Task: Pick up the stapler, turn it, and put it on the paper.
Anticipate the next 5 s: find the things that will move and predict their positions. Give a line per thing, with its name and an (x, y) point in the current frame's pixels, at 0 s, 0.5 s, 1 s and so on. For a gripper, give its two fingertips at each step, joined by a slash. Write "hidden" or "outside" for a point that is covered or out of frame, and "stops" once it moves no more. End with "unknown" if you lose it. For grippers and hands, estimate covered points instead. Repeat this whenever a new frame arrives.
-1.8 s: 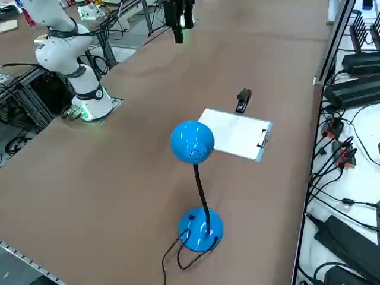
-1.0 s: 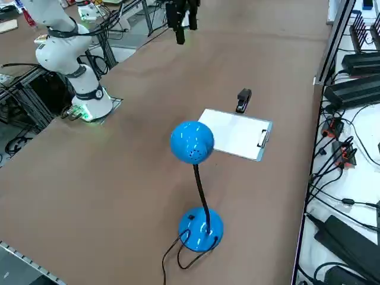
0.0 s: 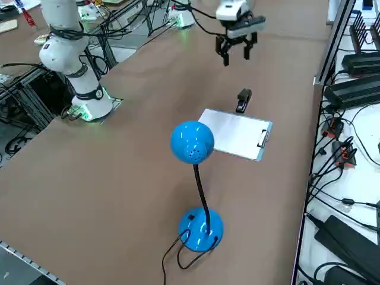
black stapler: (243, 100) (243, 100) (243, 100) (243, 100) (243, 100) (244, 100) (244, 99) (244, 96) (241, 83) (236, 83) (229, 96)
gripper: (227, 65)/(248, 59) (237, 77)/(258, 77) (237, 86)/(256, 89) (236, 87)/(255, 90) (234, 90)/(254, 93) (234, 94)/(252, 97) (236, 98)/(249, 100) (244, 95)/(252, 96) (243, 77)/(252, 76) (236, 78)/(243, 75) (229, 94)/(233, 88)

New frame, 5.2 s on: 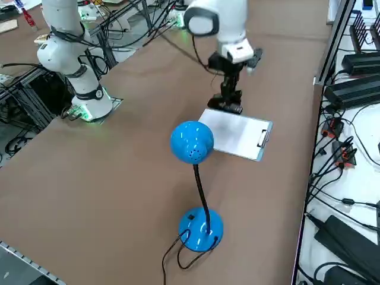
black stapler: (226, 103) (223, 116) (223, 118) (223, 120) (226, 120) (225, 122) stops
gripper: (229, 104)/(232, 98) (225, 118)/(228, 111) (225, 122)/(227, 115) (225, 122)/(228, 116) (228, 122)/(231, 116) (228, 125)/(231, 118) (228, 125)/(230, 119) (229, 126)/(234, 112) (233, 115)/(240, 101) (221, 89)/(230, 74) (200, 56)/(211, 41)

